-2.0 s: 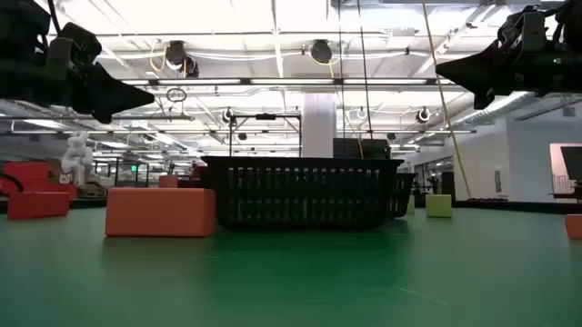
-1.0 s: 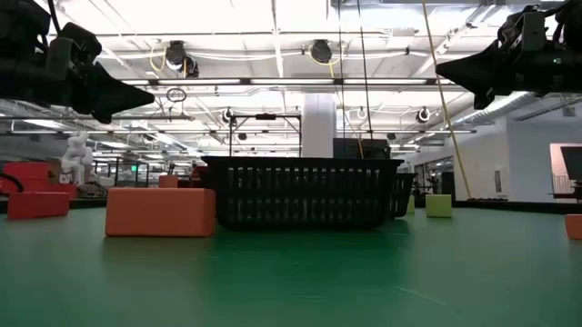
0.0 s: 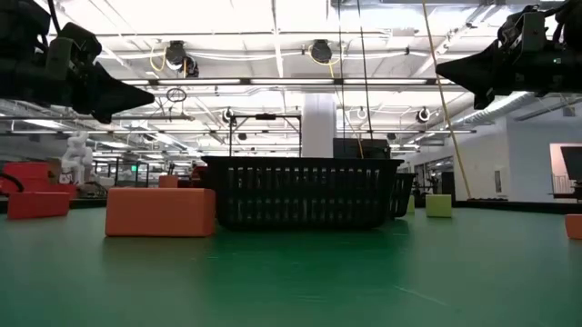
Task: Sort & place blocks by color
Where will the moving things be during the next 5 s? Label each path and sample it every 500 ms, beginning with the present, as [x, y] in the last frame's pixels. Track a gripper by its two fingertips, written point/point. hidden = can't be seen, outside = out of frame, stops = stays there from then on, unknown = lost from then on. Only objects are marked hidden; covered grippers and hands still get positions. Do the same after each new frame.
green cube block: [438, 205] [438, 205] [438, 205] [438, 205] [438, 205] [438, 205] [433, 193] [425, 178] [418, 163] [382, 144] [368, 145]
robot's left gripper: [155, 101]/[155, 100] [157, 80]/[157, 79] [157, 75]/[157, 74] [165, 64]/[167, 57] [197, 90]/[205, 79] [211, 102]/[219, 94] stops
robot's right gripper: [436, 82]/[436, 82] [436, 78]/[436, 78] [437, 68]/[437, 68] [420, 49]/[421, 62] [401, 147]/[408, 151] [439, 174]/[444, 174] [437, 200]/[442, 195] [435, 205]/[437, 201] [412, 155]/[415, 156] [369, 126]/[371, 130] [364, 137]/[367, 141]

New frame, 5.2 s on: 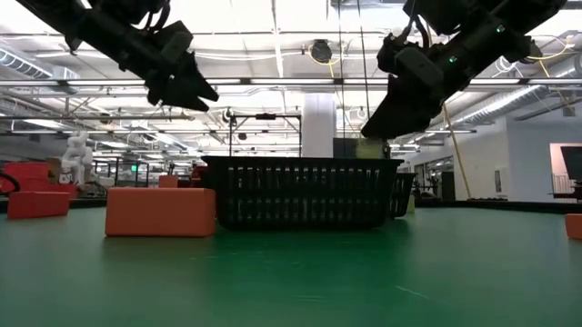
red arch block: hidden hidden hidden hidden hidden hidden [186, 152] [224, 130] hidden hidden hidden
robot's left gripper: [210, 110]/[218, 101] [172, 145]/[179, 135] [133, 196]/[142, 194] [143, 203]/[153, 199] [148, 216]/[161, 214] [148, 217]/[155, 218] [195, 139]/[197, 136] [229, 145]/[232, 140] [215, 133]/[223, 124] [171, 168]/[185, 167] [163, 189]/[176, 192]
robot's right gripper: [363, 134]/[368, 143] [351, 118]/[358, 132] [350, 117]/[357, 129] [351, 119]/[357, 130] [352, 121]/[359, 132] [355, 125]/[362, 135] stops

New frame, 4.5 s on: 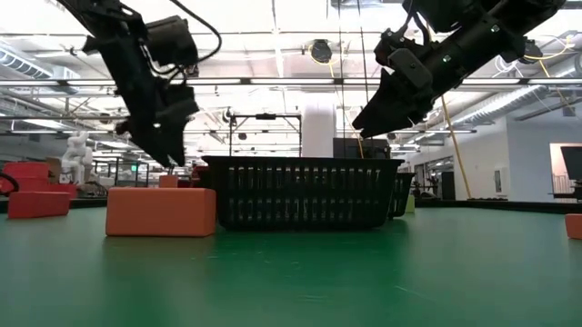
orange cylinder block: [168, 192] [168, 192] [197, 146] [233, 89] [263, 76] [290, 142] [313, 200] [320, 209] stops
thick orange rectangular block: [160, 213] [160, 213] [160, 213] [160, 213] [160, 213] [160, 213] [160, 213] [159, 212] [155, 211] [177, 152] [232, 54]
robot's left gripper: [171, 168]/[185, 167] [163, 189]/[176, 192] [172, 189]/[178, 191] [229, 108]/[232, 101] [269, 83]/[268, 68] [278, 122]/[279, 92] [228, 116]/[214, 67] [178, 149]/[136, 119] [170, 231]/[141, 233] [126, 192]/[97, 183] [239, 79]/[234, 69]

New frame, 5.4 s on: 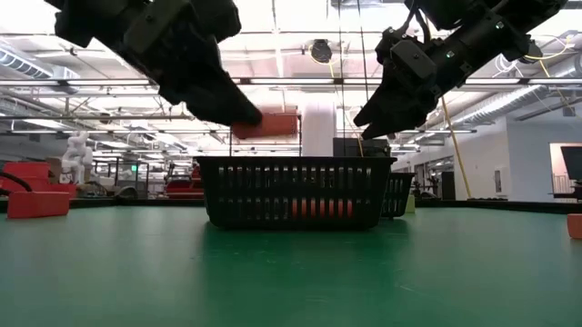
thick orange rectangular block: [264, 124] [261, 208] stops
flat orange block: [578, 227] [578, 227] [578, 227] [578, 227] [575, 228] [520, 154] [393, 84] [337, 98] [317, 166] [306, 210] [306, 212]
robot's left gripper: [263, 128]/[259, 119] [266, 106]/[260, 79] [257, 55]/[253, 26] [253, 62]/[250, 34] [249, 69]/[247, 41] [249, 69]/[247, 41] [239, 85]/[237, 61] [229, 82]/[223, 57] [227, 70]/[221, 45] [213, 104]/[223, 92] [86, 156]/[113, 161]
robot's right gripper: [355, 124]/[364, 138] [383, 96]/[376, 123] [577, 107]/[510, 147] outside outside outside/[554, 153] [392, 68]/[383, 78] [345, 111]/[339, 119] [344, 110]/[336, 125] [325, 90]/[320, 110] [317, 87]/[316, 109]

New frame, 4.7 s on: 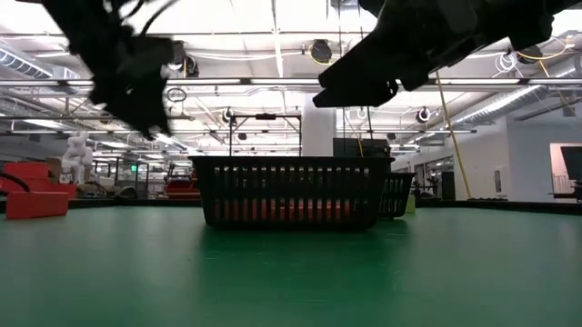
red rectangular block: [38, 205] [38, 205] [38, 205] [105, 185] hidden hidden hidden hidden hidden hidden hidden
robot's left gripper: [152, 142]/[169, 140] [58, 173]/[89, 179] [22, 206]/[54, 213] [110, 197]/[120, 194] [218, 106]/[224, 100] [241, 141]/[253, 136] [207, 105]/[210, 70] [76, 126]/[69, 92] outside outside outside
robot's right gripper: [322, 84]/[318, 106] [321, 92]/[319, 113] [319, 98]/[317, 115] [316, 100]/[316, 116] [310, 99]/[317, 114] [308, 99]/[316, 116] [321, 123]/[327, 134] [317, 99]/[324, 116] [323, 74]/[329, 101] [333, 61]/[336, 96] [337, 59]/[338, 95]

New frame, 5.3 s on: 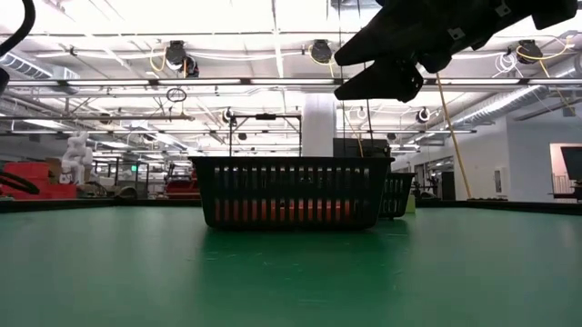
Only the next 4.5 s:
orange triangular block: hidden hidden hidden [221, 10] [261, 58] [286, 86] [289, 87] [291, 87] [290, 105] [289, 119]
robot's left gripper: outside outside [105, 106]/[101, 87] [235, 24]/outside [281, 63]/[285, 48] [296, 92]/[301, 80] [299, 93]/[303, 83] [299, 94]/[302, 86] [297, 111]/[300, 105] [297, 124]/[301, 119]
robot's right gripper: [338, 63]/[339, 97] [338, 63]/[339, 98] [342, 71]/[343, 103] [353, 93]/[353, 120] [375, 70]/[374, 103] [386, 92]/[385, 120] stops

